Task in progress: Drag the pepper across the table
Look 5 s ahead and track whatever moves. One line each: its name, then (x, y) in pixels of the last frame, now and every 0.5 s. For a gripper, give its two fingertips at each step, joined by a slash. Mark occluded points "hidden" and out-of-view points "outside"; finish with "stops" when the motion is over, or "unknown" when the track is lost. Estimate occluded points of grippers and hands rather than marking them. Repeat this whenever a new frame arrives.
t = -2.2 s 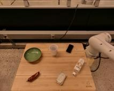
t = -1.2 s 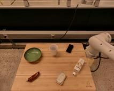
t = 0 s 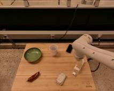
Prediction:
robot's right gripper: (77, 68)/(72, 55) (74, 68)/(67, 57) (67, 69)/(58, 58) (62, 69)/(53, 59) (58, 69)/(47, 61) (54, 70)/(43, 62) (51, 71)/(39, 65) (49, 72)/(37, 66) (47, 73)/(35, 69) (46, 75)/(34, 70) (45, 77)/(33, 73)

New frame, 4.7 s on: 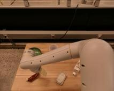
dark red pepper: (33, 77) (33, 77) (33, 77) (34, 77) (34, 78) (35, 79) (36, 79) (37, 79) (39, 79) (40, 79) (43, 78)
robot's right gripper: (45, 76)/(33, 72) (45, 77)/(33, 74) (44, 78)/(32, 76) (44, 79)/(33, 76) (44, 80)/(32, 78) (44, 80)/(32, 79) (43, 80)/(33, 79) (43, 81)/(34, 79) (40, 80)/(37, 80) (40, 79)/(39, 79) (45, 76)/(43, 76)

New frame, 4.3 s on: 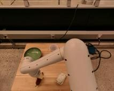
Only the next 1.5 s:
dark red pepper: (40, 79) (42, 78) (44, 77) (46, 76)
robot's right gripper: (40, 79)/(39, 79) (43, 77)/(42, 77) (45, 76)/(43, 76) (46, 76)/(45, 76)

